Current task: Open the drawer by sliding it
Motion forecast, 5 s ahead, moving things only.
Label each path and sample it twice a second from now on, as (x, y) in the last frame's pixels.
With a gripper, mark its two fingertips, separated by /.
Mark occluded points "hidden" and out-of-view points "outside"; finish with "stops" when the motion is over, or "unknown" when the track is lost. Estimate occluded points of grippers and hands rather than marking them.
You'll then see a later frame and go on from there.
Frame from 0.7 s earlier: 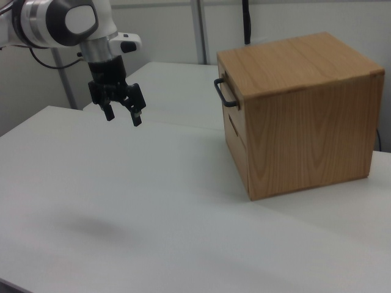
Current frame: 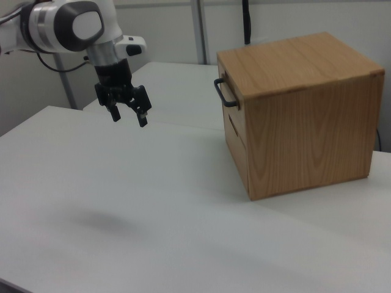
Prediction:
wooden drawer with black handle: (266, 98) (266, 98) (266, 98) (266, 98) (266, 98) (266, 98) (266, 98) (262, 99) (243, 103) (229, 106) (215, 109)
gripper: (144, 125)/(119, 120) (159, 113)/(132, 114) (180, 91)/(154, 103) (200, 76)/(179, 93) (221, 77)/(205, 93) (227, 86)/(215, 98) (223, 92)/(219, 96) (222, 92)/(218, 96) (200, 95)/(196, 99) (177, 100)/(173, 103) (164, 101)/(159, 105)

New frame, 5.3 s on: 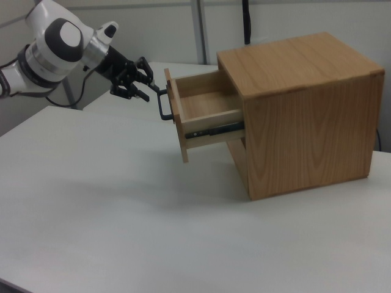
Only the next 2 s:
gripper: (158, 91)/(149, 98) (141, 88)/(123, 95) (120, 105)/(96, 103) (123, 118)/(98, 113) (129, 122)/(105, 116)

